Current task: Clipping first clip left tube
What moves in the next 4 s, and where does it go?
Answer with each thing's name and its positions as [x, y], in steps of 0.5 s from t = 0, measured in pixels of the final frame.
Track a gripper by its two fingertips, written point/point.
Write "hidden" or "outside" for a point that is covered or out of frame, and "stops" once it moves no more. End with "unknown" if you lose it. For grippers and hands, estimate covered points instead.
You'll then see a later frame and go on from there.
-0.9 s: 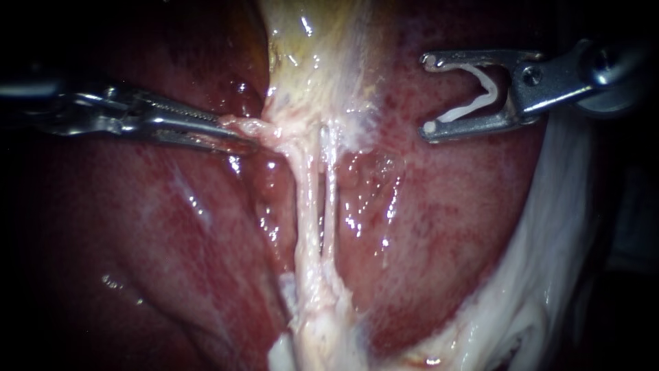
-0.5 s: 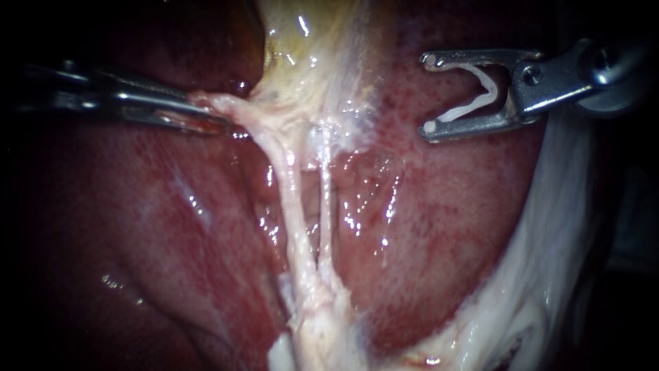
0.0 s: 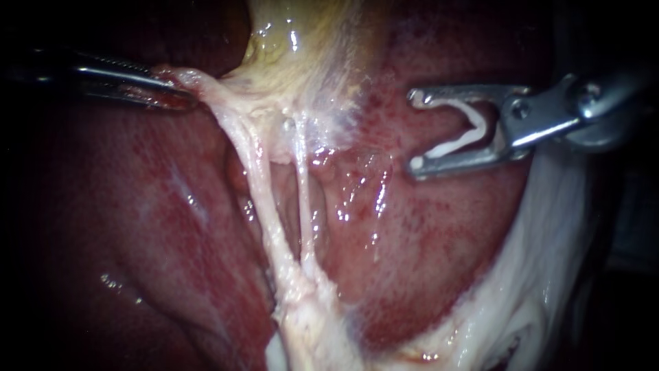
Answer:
white surgical clip: [452, 131] [384, 213] [335, 268] [315, 280] [297, 290] [279, 299] [268, 304] [267, 301] [265, 291]
thick pale tissue tube: [264, 200] [264, 201] [264, 202] [262, 203] [259, 207] [256, 211] [256, 213] [259, 212] [261, 208]
right clip applier: [410, 97]/[413, 168] [347, 183]/[345, 248] [301, 241]/[297, 302] [281, 253]/[276, 313] [261, 263]/[257, 324] [240, 272]/[237, 335] [228, 283]/[226, 335] [228, 291]/[227, 320] [224, 284]/[224, 301]

